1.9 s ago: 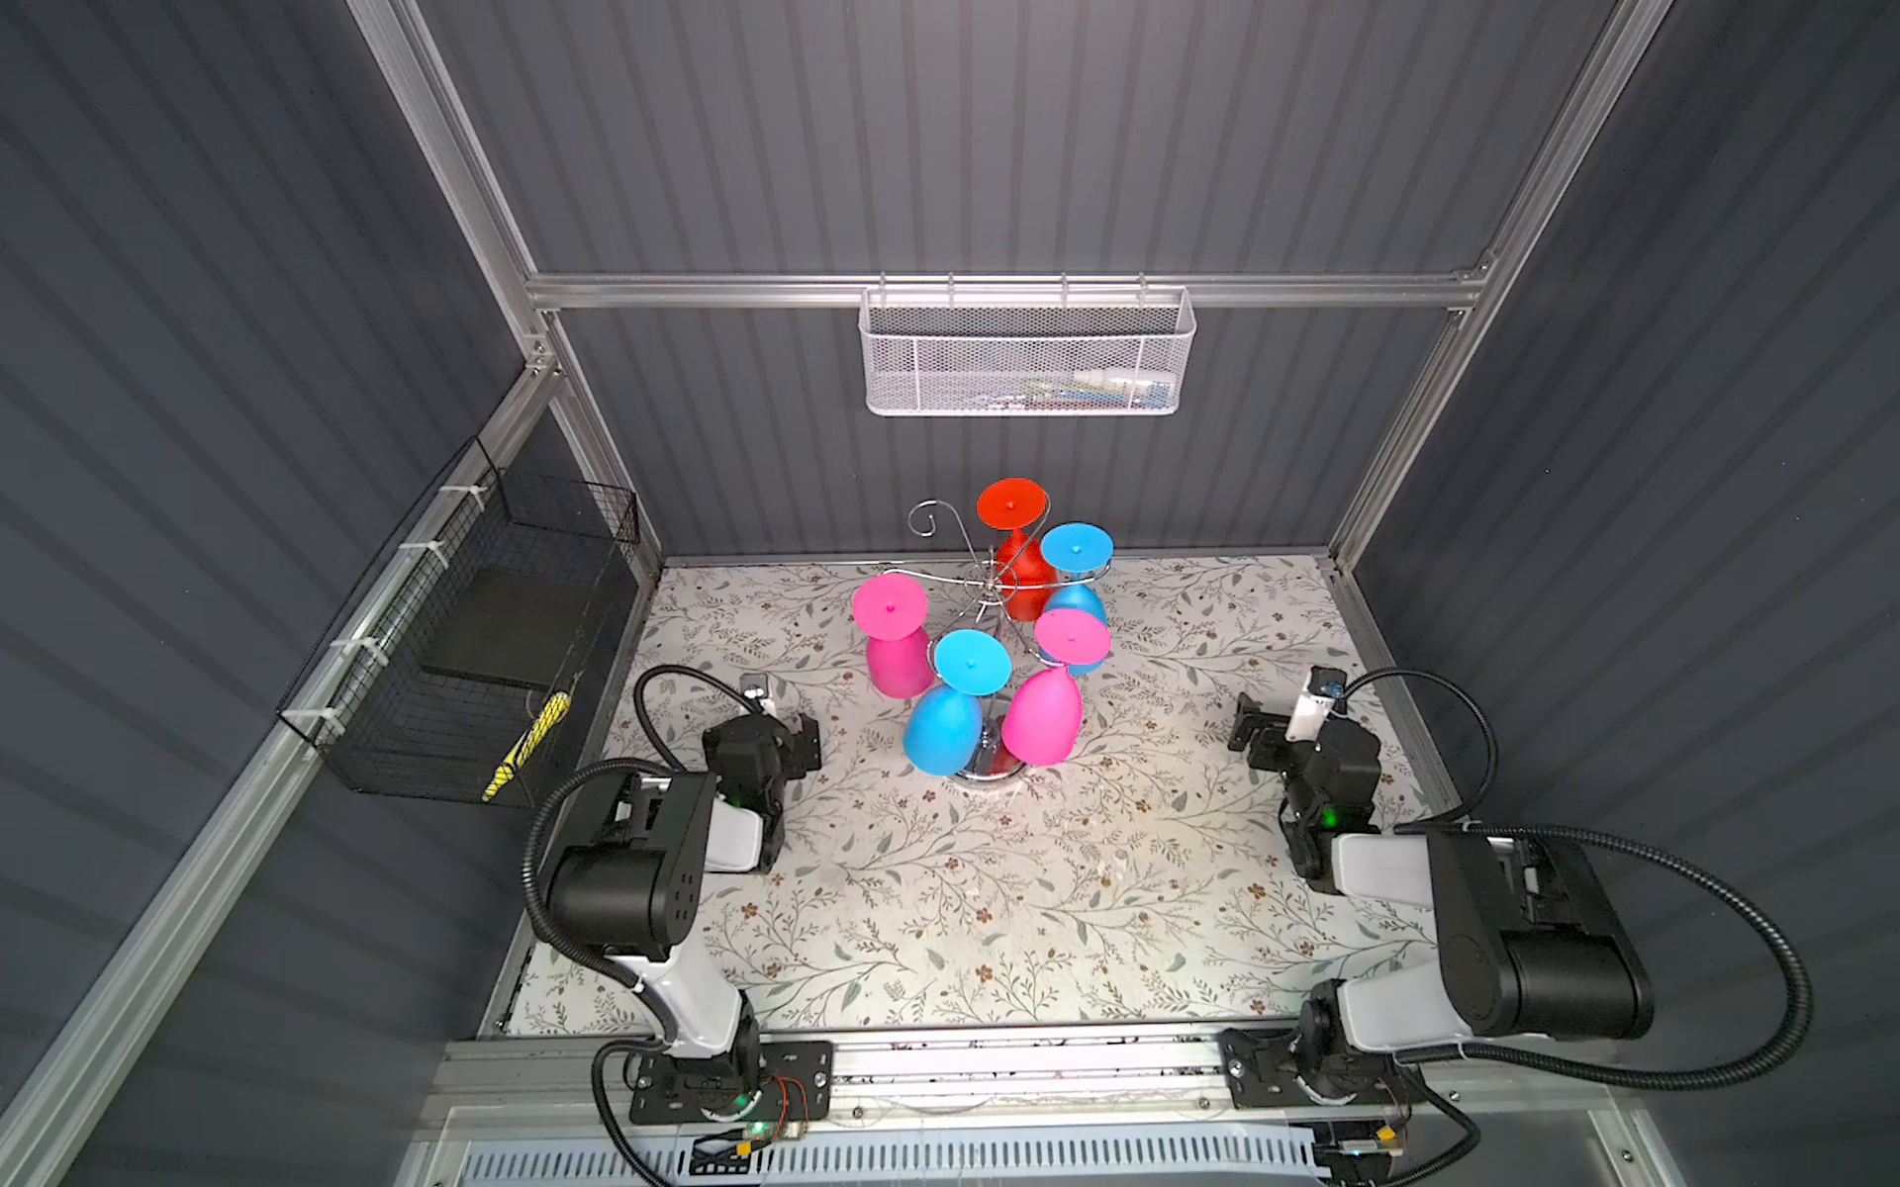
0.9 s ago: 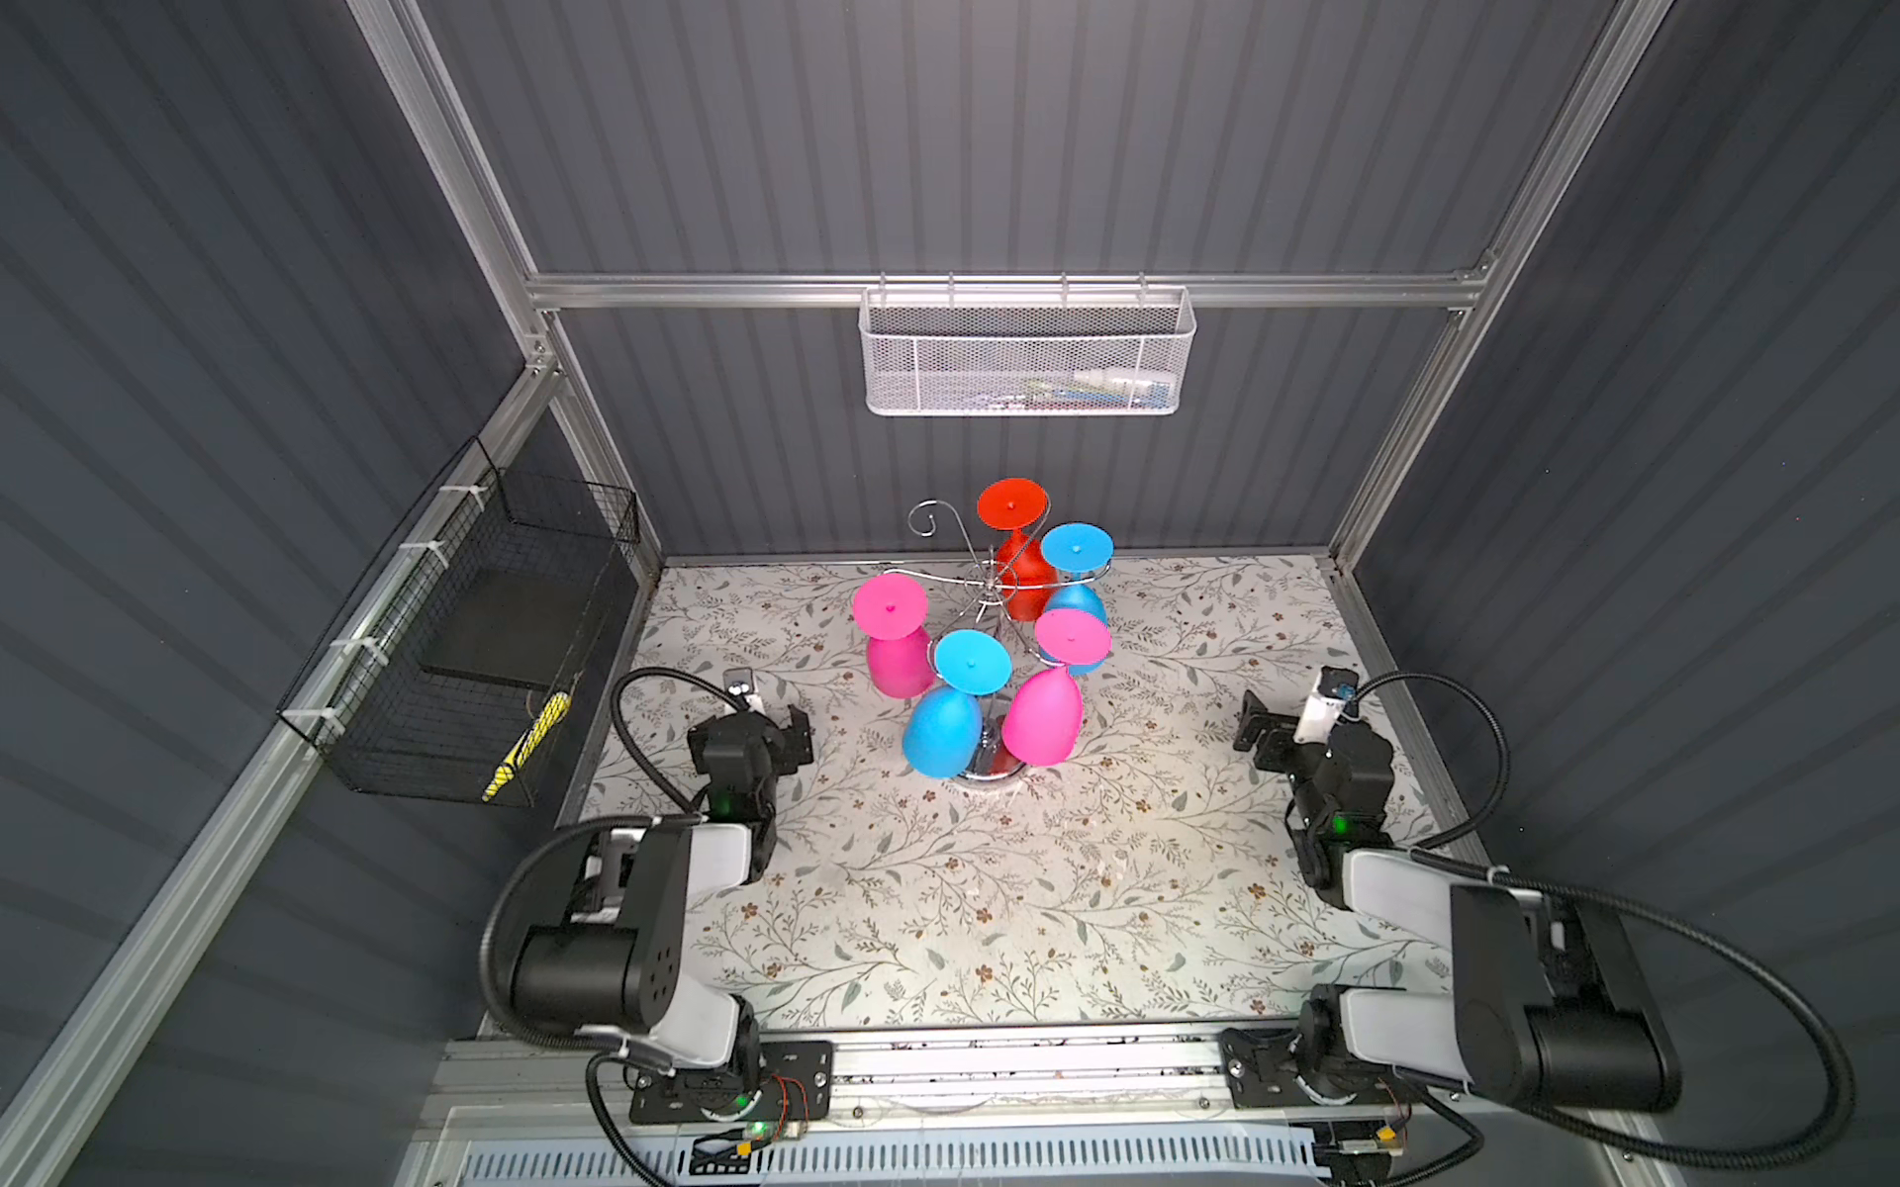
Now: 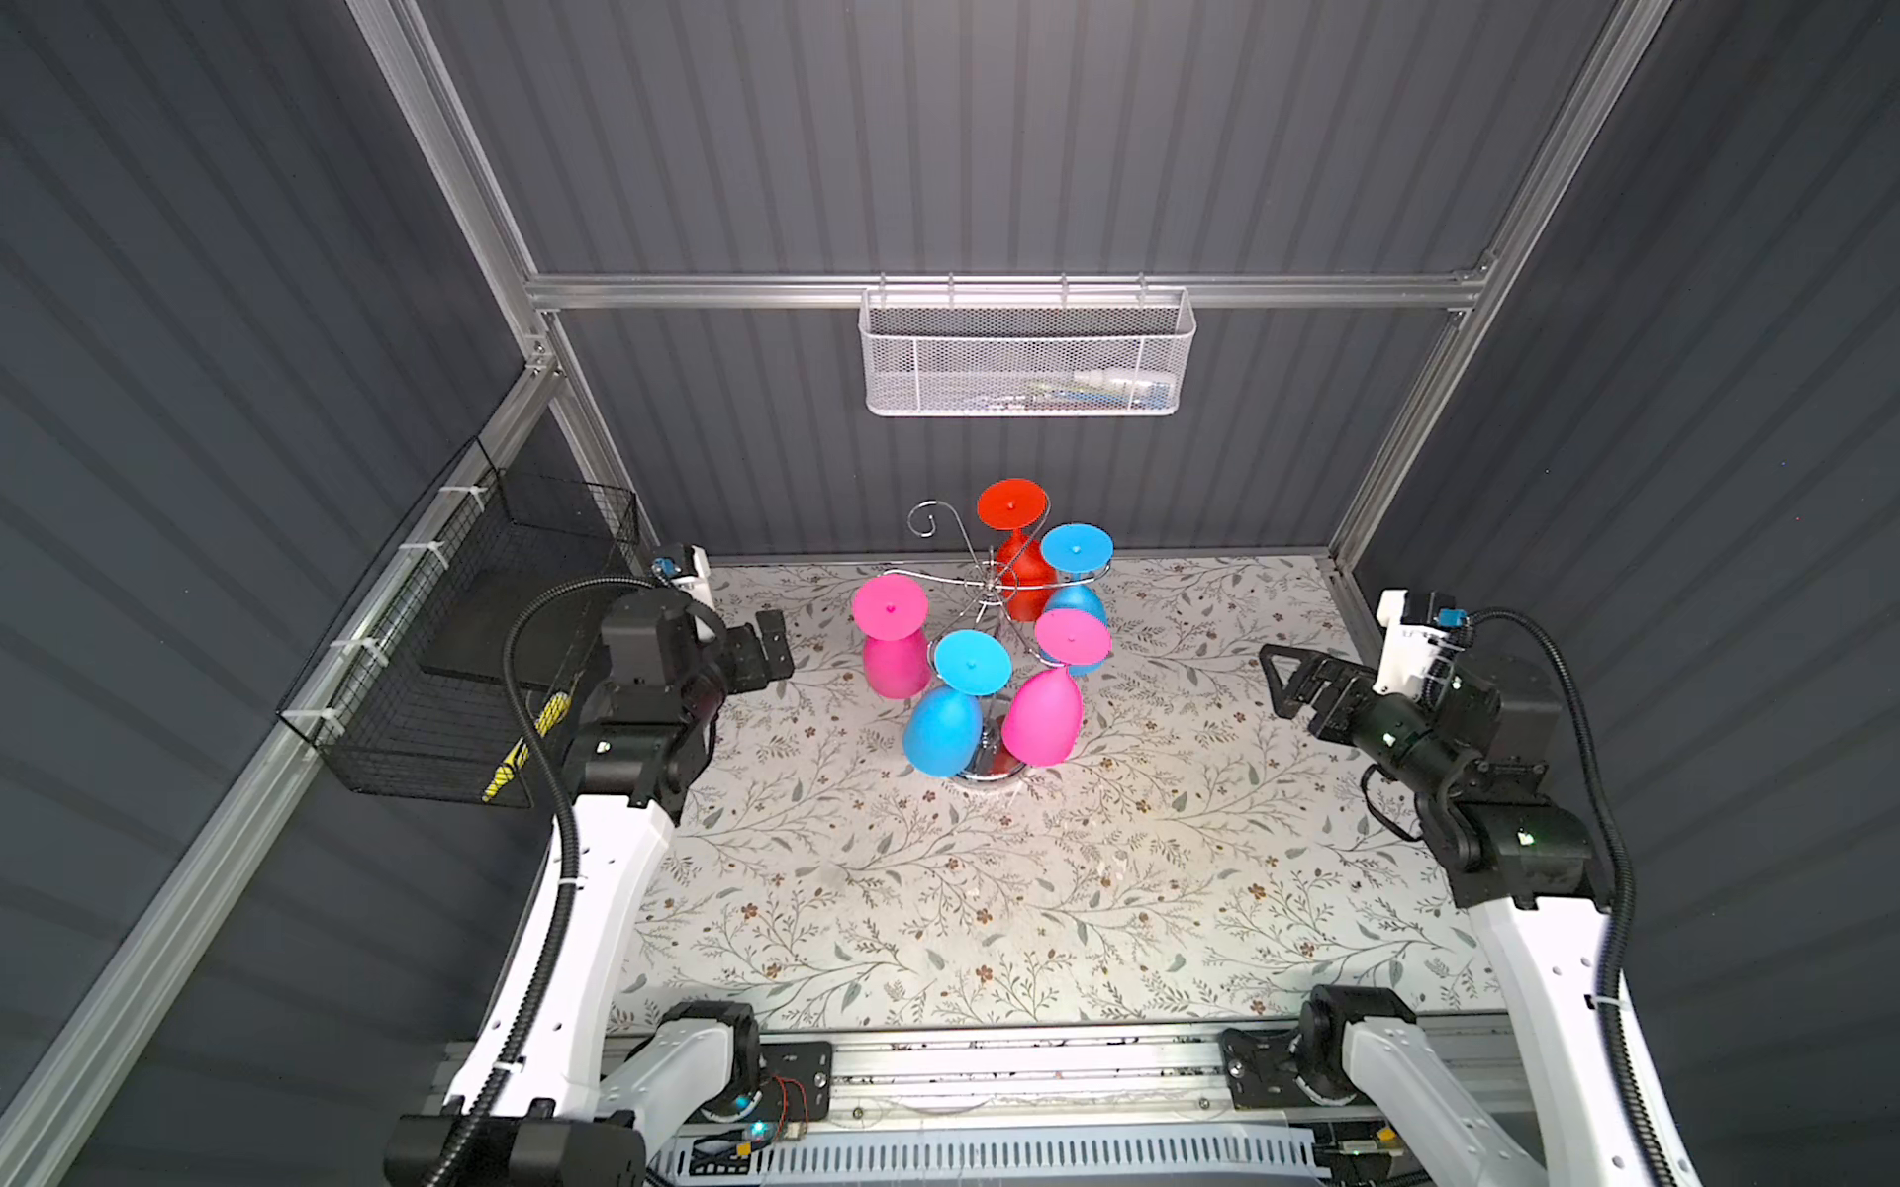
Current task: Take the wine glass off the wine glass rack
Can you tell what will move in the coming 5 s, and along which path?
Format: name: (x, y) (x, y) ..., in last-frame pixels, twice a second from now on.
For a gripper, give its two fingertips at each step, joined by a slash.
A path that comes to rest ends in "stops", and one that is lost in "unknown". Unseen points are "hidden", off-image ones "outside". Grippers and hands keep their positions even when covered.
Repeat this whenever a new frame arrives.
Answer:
robot's left gripper: (696, 631)/(780, 618) (778, 639)/(838, 608) (840, 632)/(860, 592) (853, 630)/(862, 605) (859, 621)/(864, 603) (867, 620)/(871, 607) (872, 617)/(874, 612) (874, 615)/(874, 614) (872, 609)/(872, 607) (865, 591)/(865, 589) (863, 575)/(863, 573)
robot's right gripper: (1264, 647)/(1327, 660) (1242, 666)/(1289, 680) (1228, 674)/(1268, 687) (1222, 674)/(1261, 688) (1217, 675)/(1255, 689) stops

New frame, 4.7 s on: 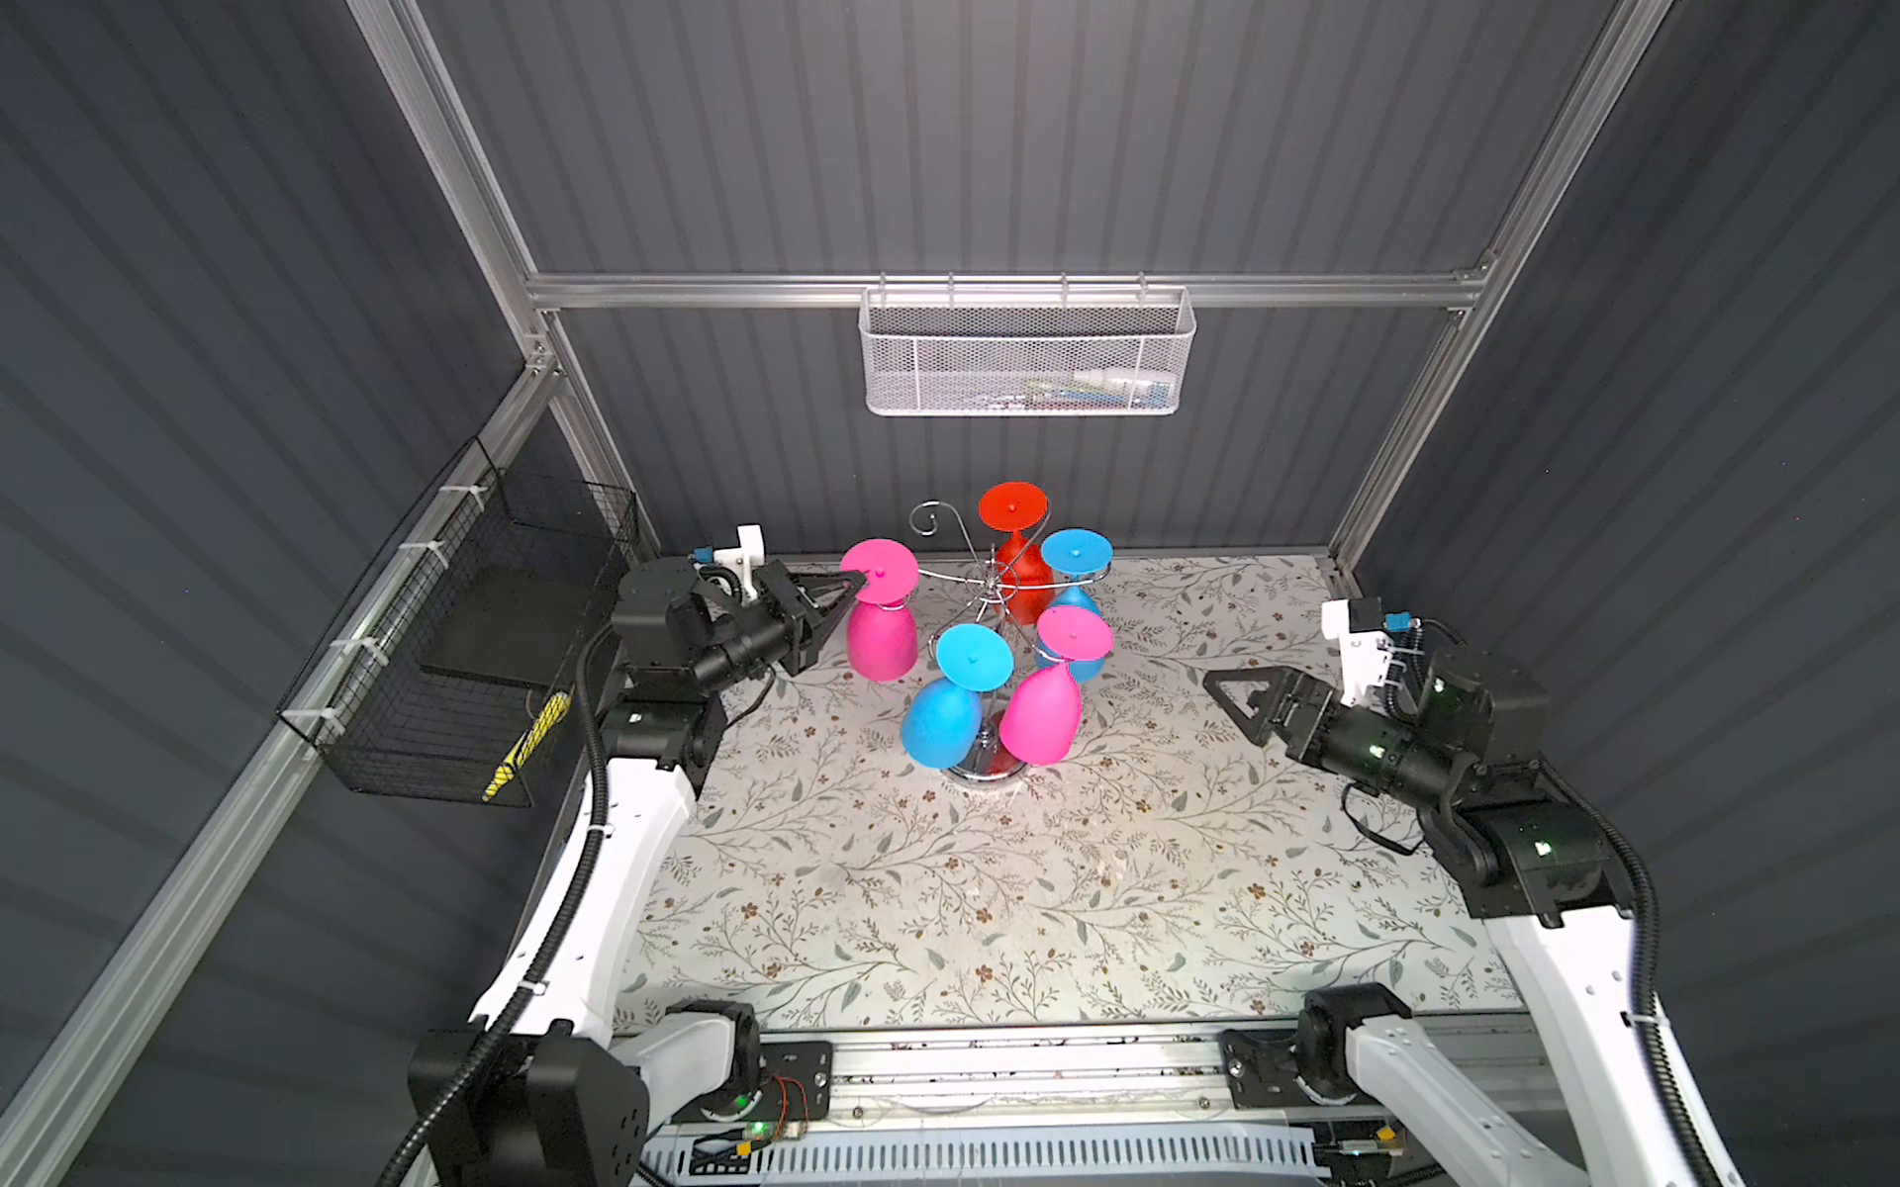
pink plastic wine glass: (879, 611) (882, 611) (916, 601) (926, 611) (910, 643) (880, 654) (827, 619) (830, 544) (961, 516) (1092, 551) (1139, 573)
robot's left gripper: (863, 579)/(863, 578) (866, 576)/(866, 575) (897, 563)/(897, 562) (912, 576)/(912, 575) (898, 612)/(898, 611) (877, 632)/(878, 630) (841, 625)/(842, 624) (822, 538)/(824, 538) (968, 559)/(969, 560) (1118, 672)/(1120, 675) (1145, 694)/(1146, 697)
robot's right gripper: (1205, 678)/(1245, 691) (1205, 678)/(1245, 691) (1205, 678)/(1245, 691) (1207, 680)/(1246, 692) (1207, 684)/(1246, 696) (1207, 688)/(1245, 698) (1204, 676)/(1239, 689) (1202, 620)/(1217, 623) (1143, 587)/(1145, 586) (1144, 604)/(1148, 601) (1141, 656)/(1148, 655)

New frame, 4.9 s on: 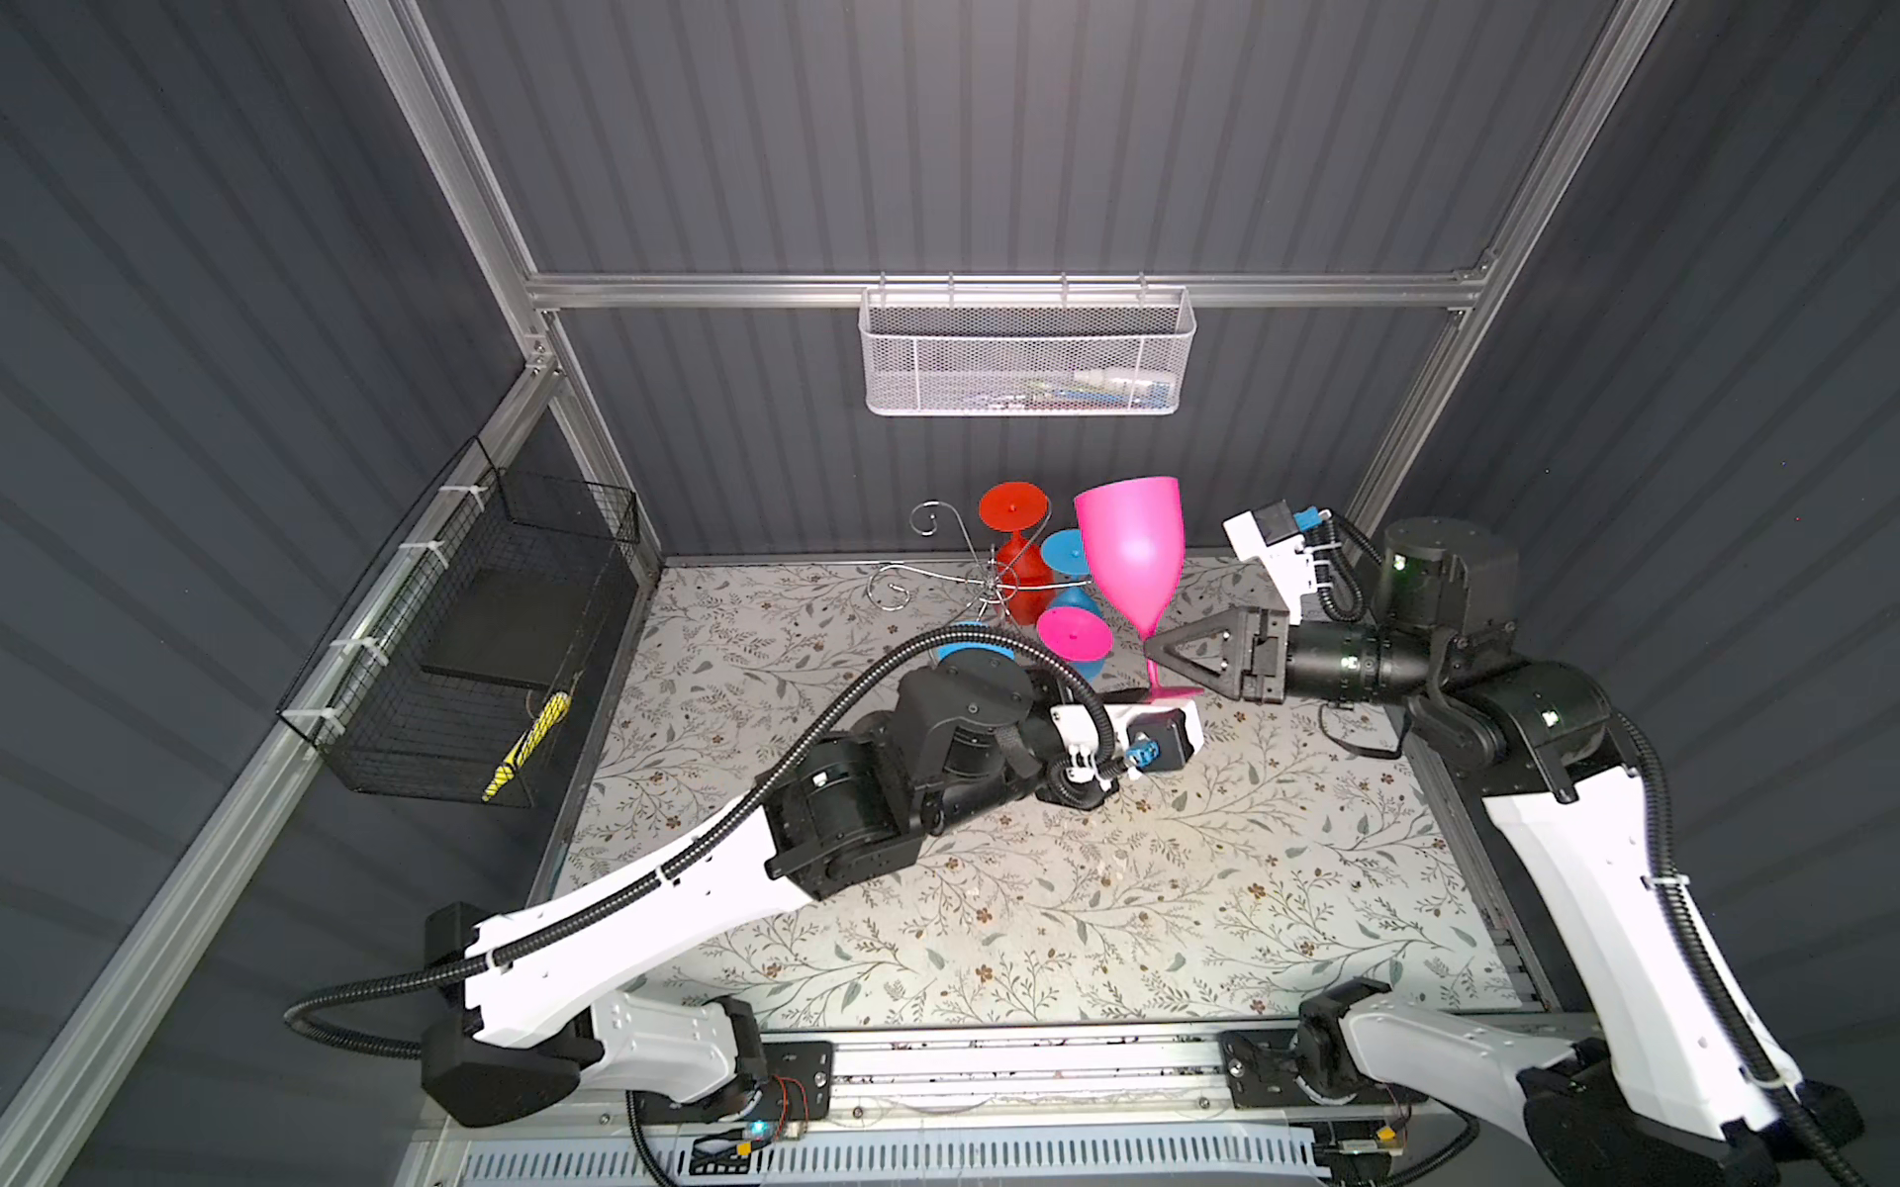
pink plastic wine glass: (1134, 570) (1161, 585) (1175, 593) (1186, 619) (1174, 656) (1136, 686) (1122, 683) (1120, 683) (1126, 675) (1100, 600) (983, 523)
robot's left gripper: (1143, 693)/(1143, 696) (1160, 709)/(1161, 712) (1102, 633)/(1163, 735) (1032, 600)/(1113, 657) (1044, 622)/(1096, 618) (1068, 662)/(1092, 657) (1068, 678)/(1077, 677) (1074, 682)/(1074, 682) (1075, 673)/(1075, 673) (1049, 597)/(1050, 597) (912, 529)/(913, 529)
robot's right gripper: (1143, 649)/(1151, 647) (1146, 664)/(1148, 664) (1157, 667)/(1160, 666) (1187, 669)/(1192, 666) (1202, 709)/(1207, 702) (1182, 723)/(1186, 715) (1183, 718)/(1187, 710) (1178, 716)/(1183, 707) (1169, 742)/(1229, 656) (1179, 731)/(1257, 649) (1169, 738)/(1245, 659)

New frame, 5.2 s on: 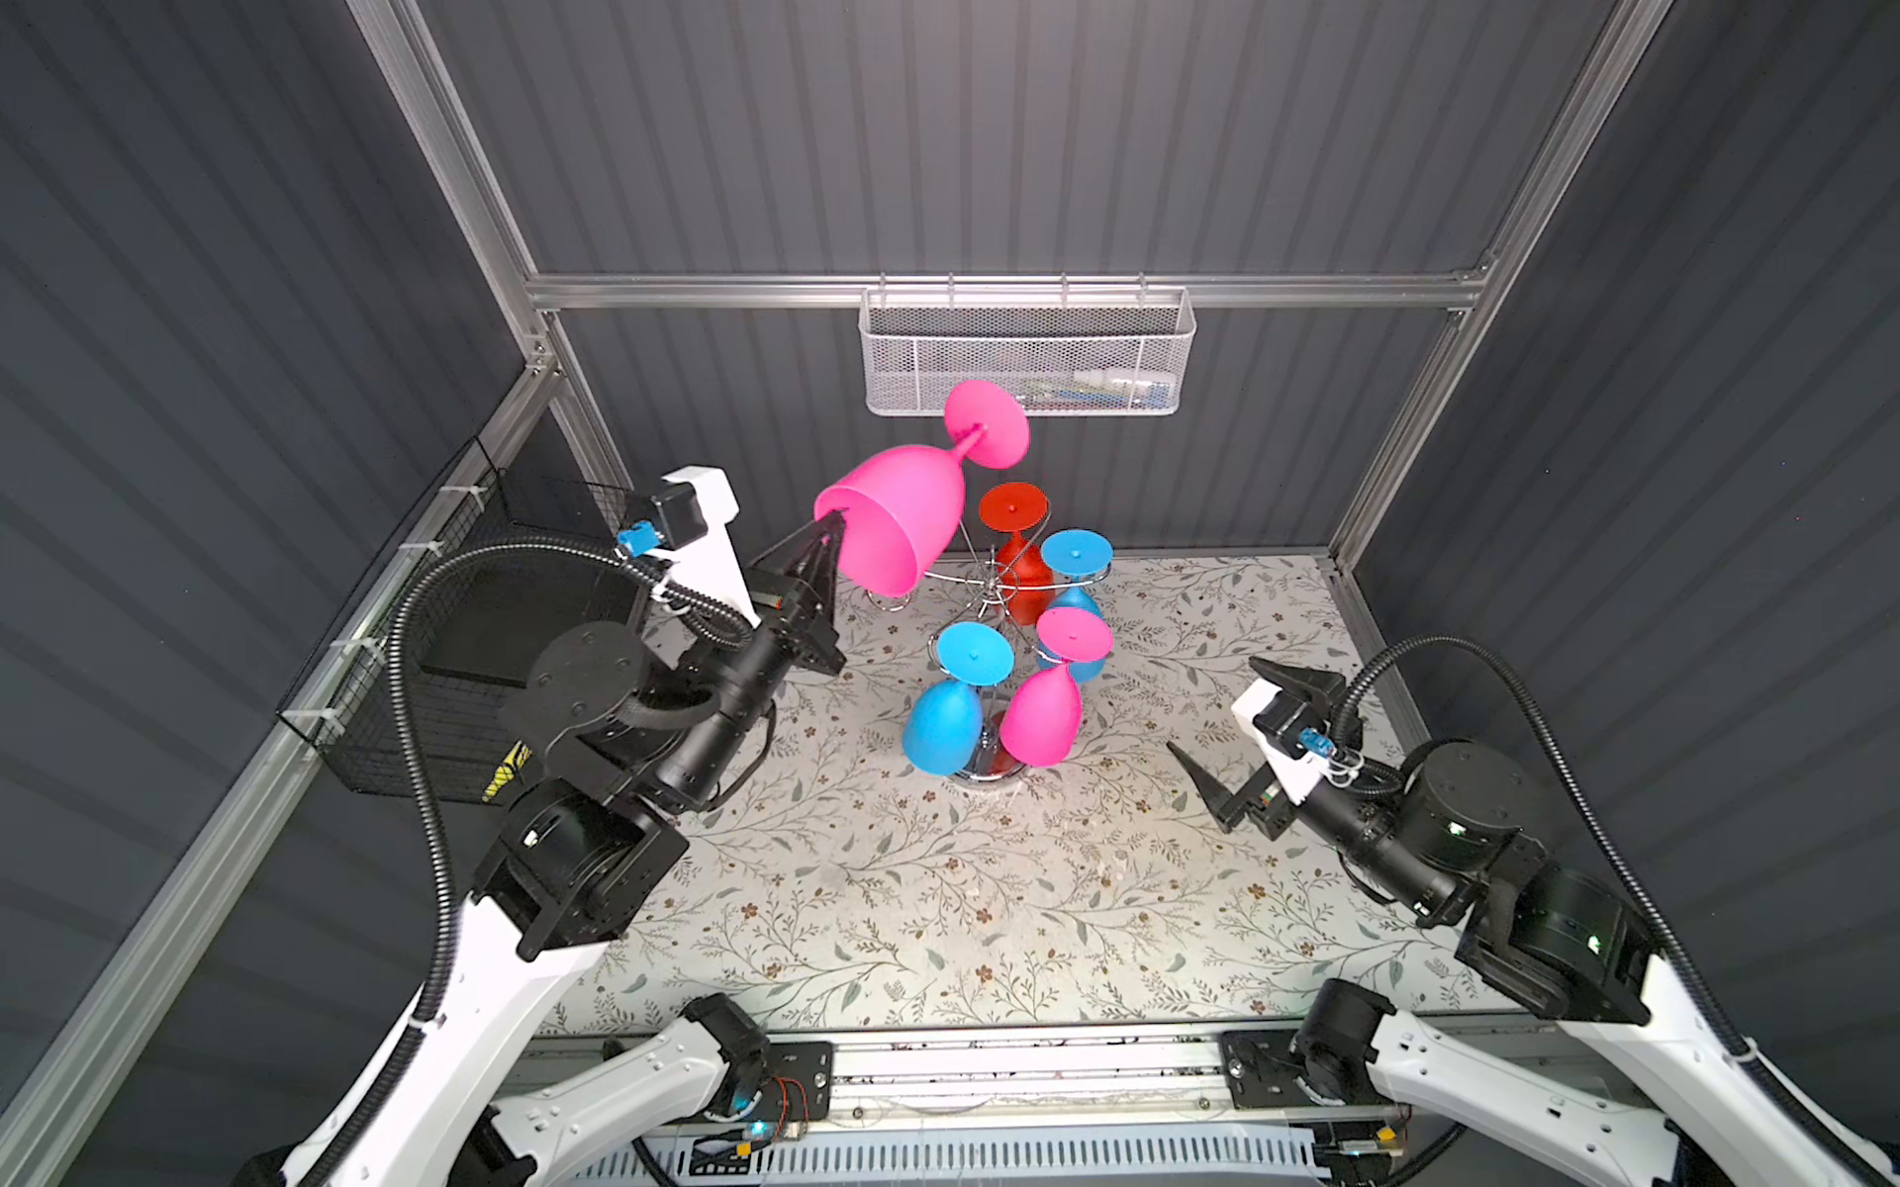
pink plastic wine glass: (914, 496) (822, 519) (816, 576) (796, 585) (813, 629) (833, 659) (841, 674) stops
robot's left gripper: (841, 518)/(842, 519) (770, 539)/(772, 539) (772, 580)/(773, 580) (755, 578)/(756, 578) (777, 615)/(778, 615) (801, 636)/(802, 636) (812, 648)/(812, 648) (793, 646)/(832, 650) (777, 618)/(842, 622) (728, 576)/(811, 571) (720, 582)/(806, 575)
robot's right gripper: (1167, 739)/(1242, 660) (1162, 738)/(1236, 660) (1155, 741)/(1227, 662) (1161, 744)/(1234, 665) (1165, 748)/(1238, 670) (1164, 755)/(1235, 675) (1173, 764)/(1243, 685) (1172, 766)/(1242, 687) (1176, 760)/(1249, 685) (1180, 725)/(1264, 670) (1183, 668)/(1272, 640)

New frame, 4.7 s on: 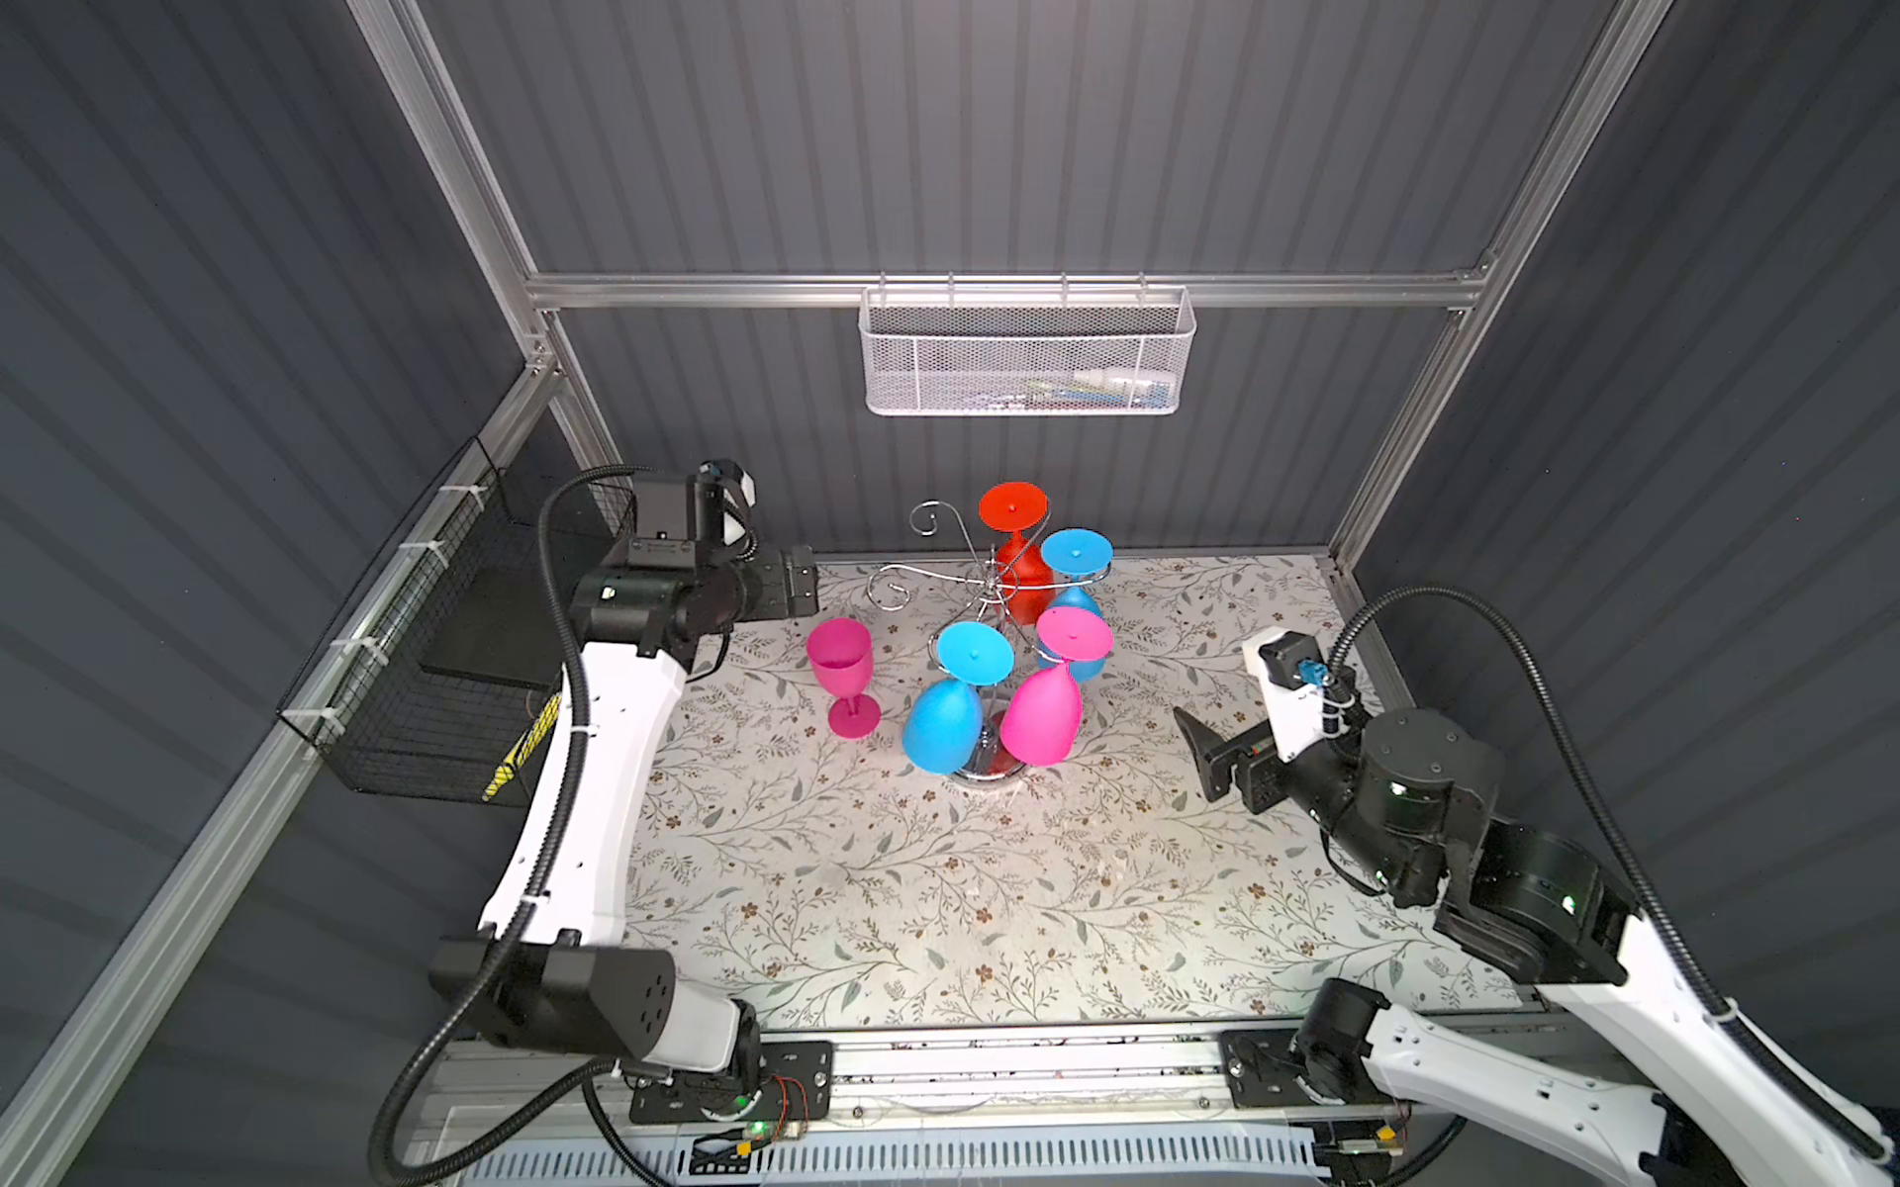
robot's left gripper: (729, 582)/(813, 575) (723, 586)/(809, 580) (734, 618)/(815, 608) (732, 635)/(812, 621) (735, 652)/(813, 638) (743, 665)/(820, 650) (744, 670)/(820, 656) stops
robot's right gripper: (1172, 707)/(1259, 659) (1196, 646)/(1281, 631) (1151, 648)/(1206, 645) (1106, 688)/(1124, 709) (1038, 690)/(1056, 716) (1002, 669)/(1014, 686) (996, 656)/(1007, 672) (1004, 656)/(1019, 678) (1066, 642)/(1078, 669) (1080, 655)/(1095, 685) (1073, 701)/(1115, 723)

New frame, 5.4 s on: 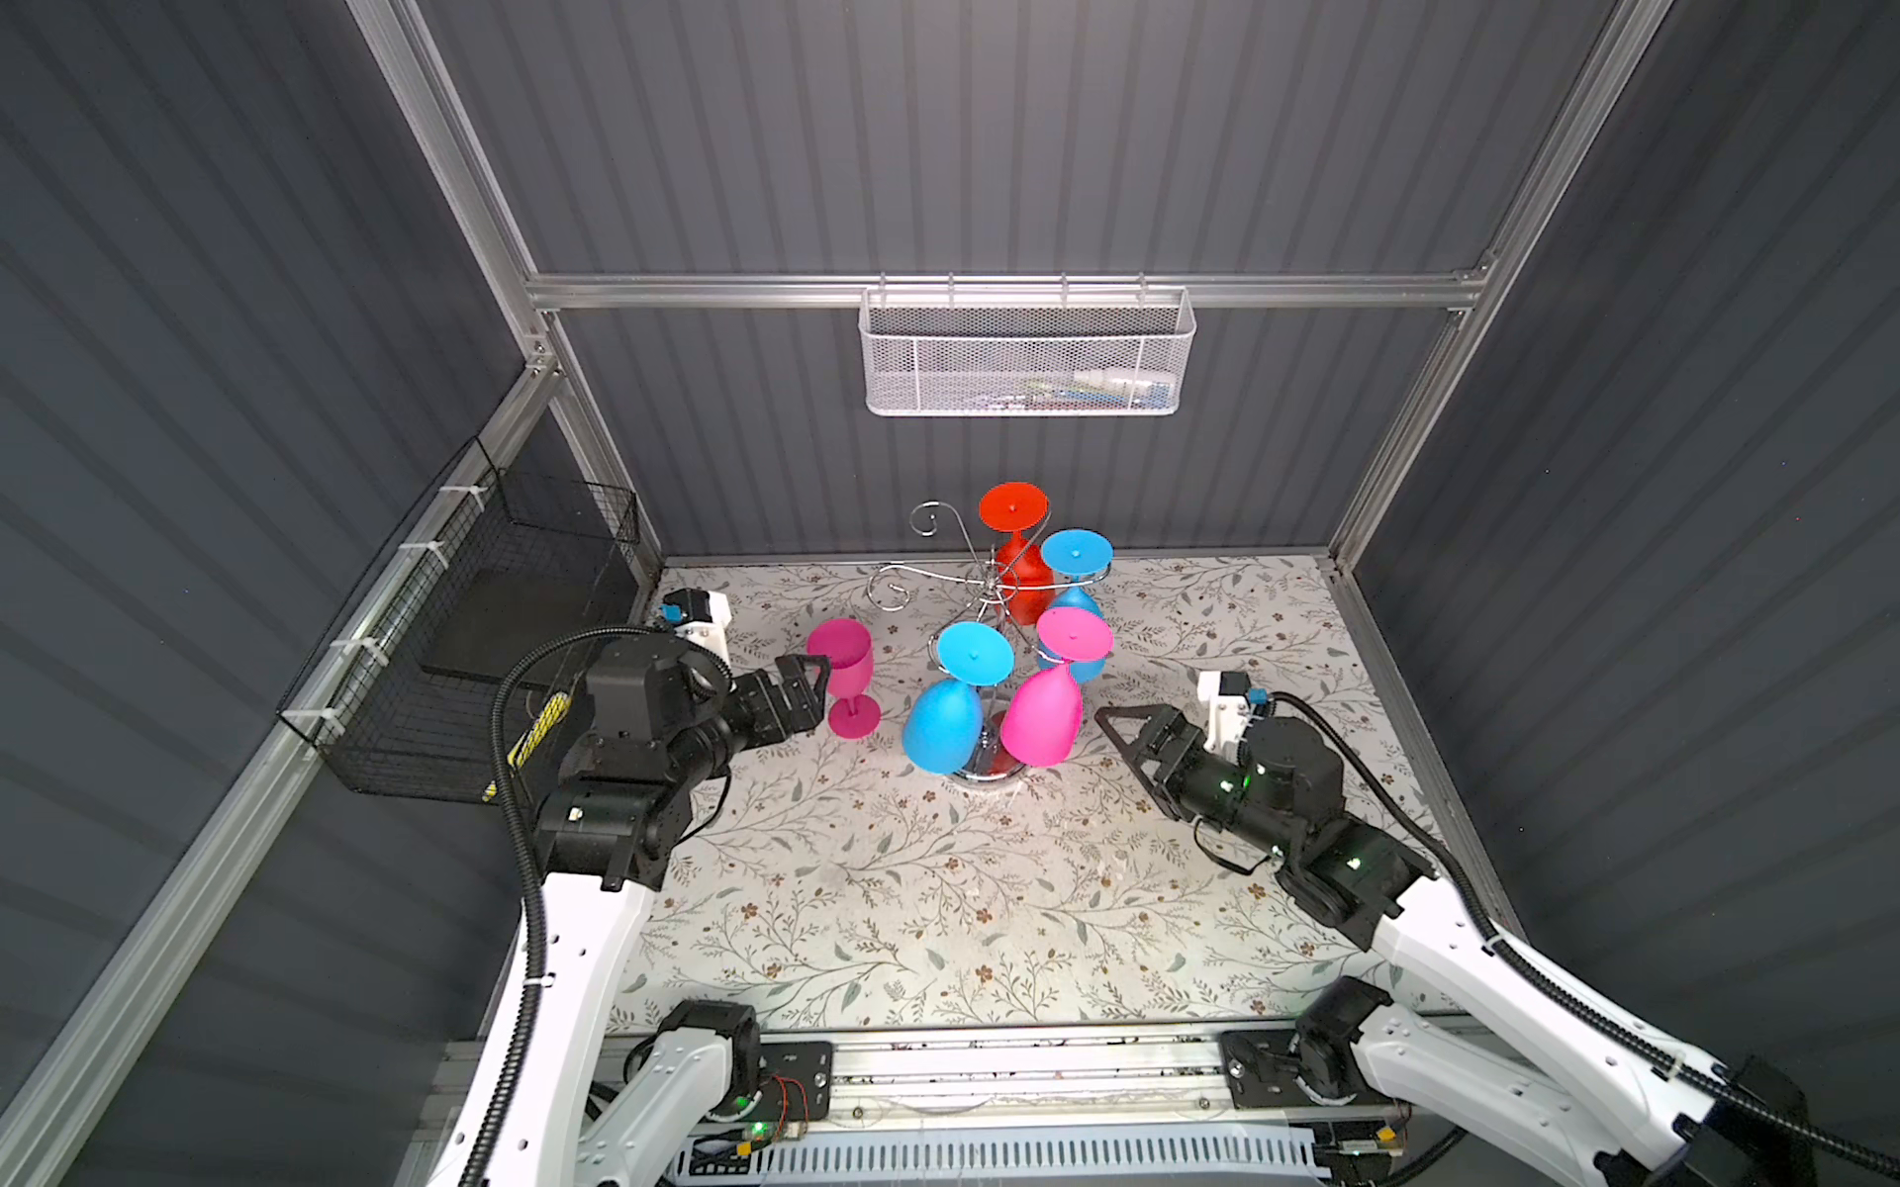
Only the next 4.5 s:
robot's right gripper: (1098, 709)/(1121, 742) (1102, 683)/(1119, 718) (1112, 681)/(1132, 719) (1117, 674)/(1150, 705) (1126, 684)/(1144, 721) (1140, 666)/(1149, 691) (1141, 656)/(1158, 669) (1154, 644)/(1155, 666) (1148, 650)/(1126, 637) (1178, 727)/(1124, 656)

